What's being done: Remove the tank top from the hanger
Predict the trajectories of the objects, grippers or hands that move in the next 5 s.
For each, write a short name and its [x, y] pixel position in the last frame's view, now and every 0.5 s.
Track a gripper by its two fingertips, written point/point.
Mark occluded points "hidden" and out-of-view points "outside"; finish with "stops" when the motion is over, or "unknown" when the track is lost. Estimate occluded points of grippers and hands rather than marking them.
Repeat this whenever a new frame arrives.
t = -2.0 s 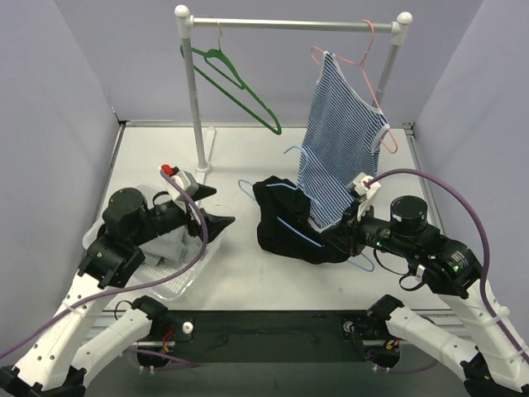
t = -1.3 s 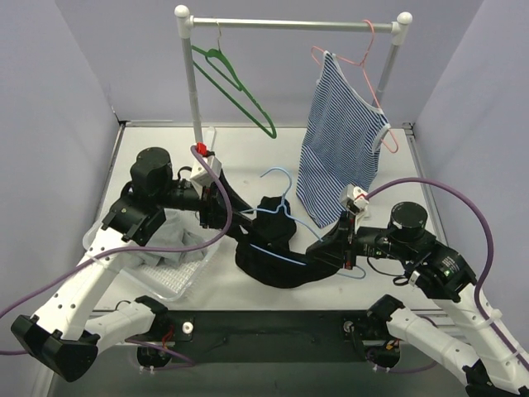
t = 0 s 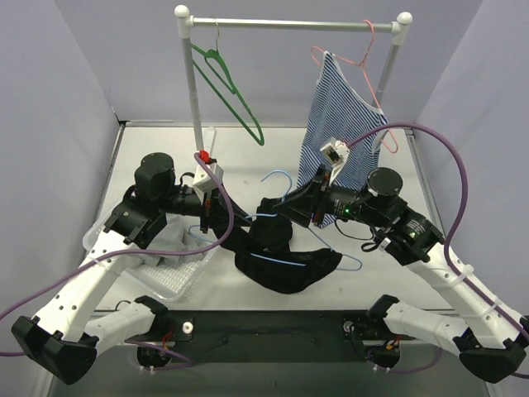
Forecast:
black tank top: [279, 252] [277, 252] [279, 251] [278, 250] [278, 251] [277, 251] [279, 252] [278, 252] [274, 252] [267, 250] [267, 250]
blue wire hanger: [276, 231] [282, 233] [288, 226] [288, 224] [288, 225] [302, 235] [317, 246] [310, 244] [293, 216] [274, 165] [274, 162]
robot's left gripper: [251, 222]/[251, 222] [242, 201]/[245, 223] [221, 200]/[233, 215] [229, 201]/[240, 212] [237, 205]/[238, 206] [229, 196]/[229, 196] [223, 197]/[223, 197] [220, 195]/[220, 195] [222, 203]/[222, 203] [225, 211]/[225, 211] [228, 211]/[228, 211]
robot's right gripper: [274, 208]/[276, 203] [270, 209]/[270, 208] [282, 198]/[282, 197] [281, 194]/[282, 194] [283, 197]/[284, 196] [303, 212]/[303, 211] [319, 221]/[319, 221] [317, 225]/[317, 225] [305, 197]/[305, 197] [299, 156]/[299, 156] [293, 157]/[294, 156]

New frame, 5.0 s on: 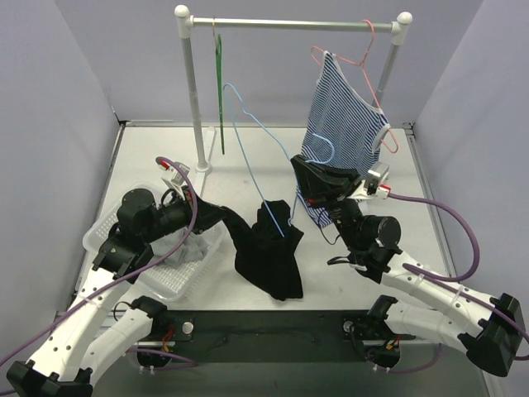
black tank top: [267, 251] [269, 246] [271, 241] [268, 249] [268, 250] [268, 250] [268, 250] [268, 249] [263, 236] [251, 205] [201, 193]
blue wire hanger: [274, 162] [275, 143] [288, 116] [306, 97] [335, 131] [355, 192] [366, 218] [374, 222] stops
robot's left gripper: [228, 211]/[228, 211] [229, 217]/[229, 217] [230, 222]/[230, 222] [232, 225]/[232, 225] [234, 224]/[234, 224] [250, 235]/[250, 235] [260, 240]/[263, 241] [258, 243]/[280, 259] [269, 251]/[270, 251] [256, 208]/[258, 209] [183, 181]/[187, 182]
robot's right gripper: [295, 157]/[295, 156] [293, 140]/[294, 139] [308, 121]/[309, 120] [318, 98]/[319, 97] [352, 132]/[353, 132] [369, 182]/[370, 182] [384, 194]/[384, 194] [392, 200]/[392, 200] stops

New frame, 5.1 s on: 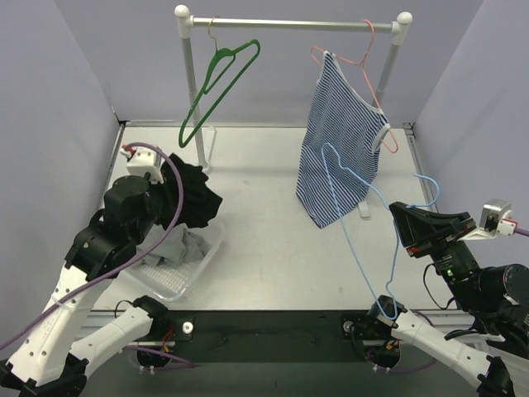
black tank top: [187, 192] [151, 219] [160, 242] [159, 240] [163, 244] stops
blue wire hanger: [373, 226] [369, 227] [353, 230] [315, 203] [305, 153] [298, 118] [292, 88] [292, 75] [294, 85] stops
robot's left gripper: [172, 189]/[175, 189] [136, 219]/[140, 218] [146, 246]/[162, 234] [138, 233]/[165, 217] [158, 233]/[184, 221] [165, 230]/[191, 222] [167, 229]/[193, 222] stops
robot's right gripper: [392, 203]/[393, 203] [387, 203]/[387, 203] [363, 201]/[364, 201] [311, 167]/[312, 167] [302, 121]/[302, 121] [292, 81]/[293, 81] [288, 55]/[289, 55] [289, 42]/[289, 42] [283, 59]/[301, 55] [342, 53]/[366, 48] [364, 76]/[380, 74]

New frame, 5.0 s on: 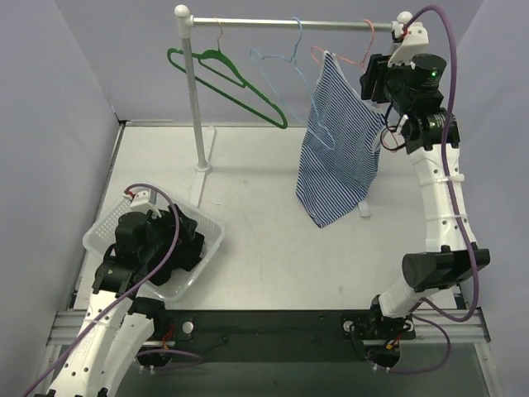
blue and white striped tank top: [339, 144] [341, 143] [342, 143] [340, 144] [339, 171] [335, 205] [333, 233] [316, 253] [308, 258] stops
pink wire hanger: [359, 87] [363, 83] [369, 82] [367, 83] [364, 123] [358, 185] [346, 225] [318, 231] [303, 234] stops
robot's left gripper: [170, 228]/[196, 222] [171, 228]/[196, 222] [172, 227]/[197, 221] [175, 227]/[200, 223] [179, 226]/[203, 224] [184, 227]/[207, 226] [196, 221]/[214, 230] [215, 211]/[226, 222] [243, 208]/[253, 223] [236, 200]/[249, 214] [238, 206]/[250, 219]
robot's right gripper: [364, 76]/[380, 74] [369, 86]/[371, 86] [372, 84]/[373, 83] [368, 81]/[368, 81] [364, 122]/[365, 122] [360, 184]/[360, 184] [346, 224]/[347, 224] [324, 235]/[324, 234] [305, 240]/[305, 239] stops

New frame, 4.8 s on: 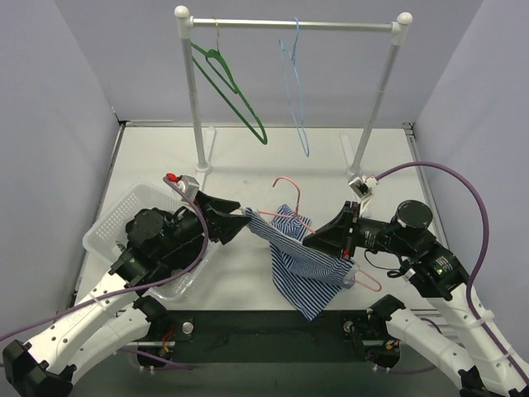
blue and white striped tank top: [306, 261] [306, 260] [305, 260] [303, 260] [300, 257] [299, 256] [298, 257] [298, 258] [301, 252] [295, 260] [290, 265]
pink wire hanger: [300, 237] [301, 235] [299, 234] [297, 233] [311, 239] [317, 242] [318, 238] [311, 214] [313, 155] [342, 100] [362, 125]
robot's left gripper: [239, 204]/[251, 216] [233, 207]/[244, 219] [238, 210]/[250, 219] [244, 212]/[244, 212] [231, 210]/[231, 210] [232, 204]/[232, 204] [226, 203]/[226, 203] [227, 214]/[227, 214] [233, 235]/[233, 235] [235, 242]/[235, 242] [232, 241]/[232, 241]
robot's right gripper: [303, 241]/[303, 241] [302, 239]/[302, 239] [300, 240]/[300, 239] [298, 239]/[298, 238] [314, 242]/[314, 241] [322, 248]/[322, 248] [323, 248]/[324, 247] [321, 229]/[321, 228] [319, 171]/[320, 170] [333, 125]/[333, 125] [355, 136]/[355, 136]

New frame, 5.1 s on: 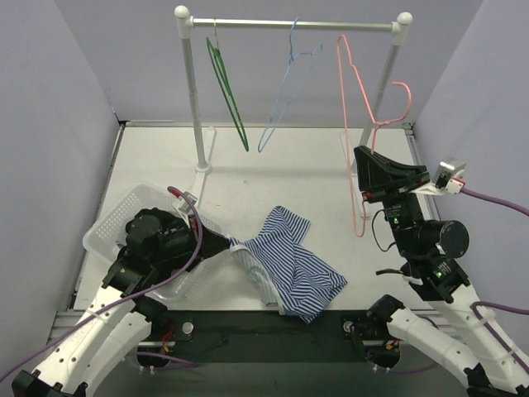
blue and white striped tank top: [289, 265] [291, 265] [273, 259] [244, 254] [246, 264] [248, 269] [254, 266] [258, 252] [246, 208] [172, 196] [136, 205]
pink wire hanger: [365, 132] [356, 181] [359, 186] [362, 190] [365, 193] [367, 194] [371, 195] [373, 196] [374, 196] [371, 197] [364, 198]
robot's left gripper: [233, 242]/[233, 242] [244, 244]/[244, 244] [230, 226]/[230, 226] [207, 193]/[207, 193] [246, 237]/[246, 237] [258, 270]/[267, 276] [260, 275]/[276, 287] [266, 271]/[266, 271] [204, 178]/[204, 178] [142, 164]/[142, 164] [106, 163]/[106, 163]
robot's right gripper: [358, 146]/[358, 146] [352, 182]/[353, 182] [357, 186]/[358, 186] [356, 188]/[357, 188] [359, 192]/[359, 192] [363, 193]/[364, 193] [368, 195]/[368, 195] [372, 197]/[372, 197] [371, 197]/[372, 197] [368, 198]/[369, 197] [360, 197]/[361, 197]

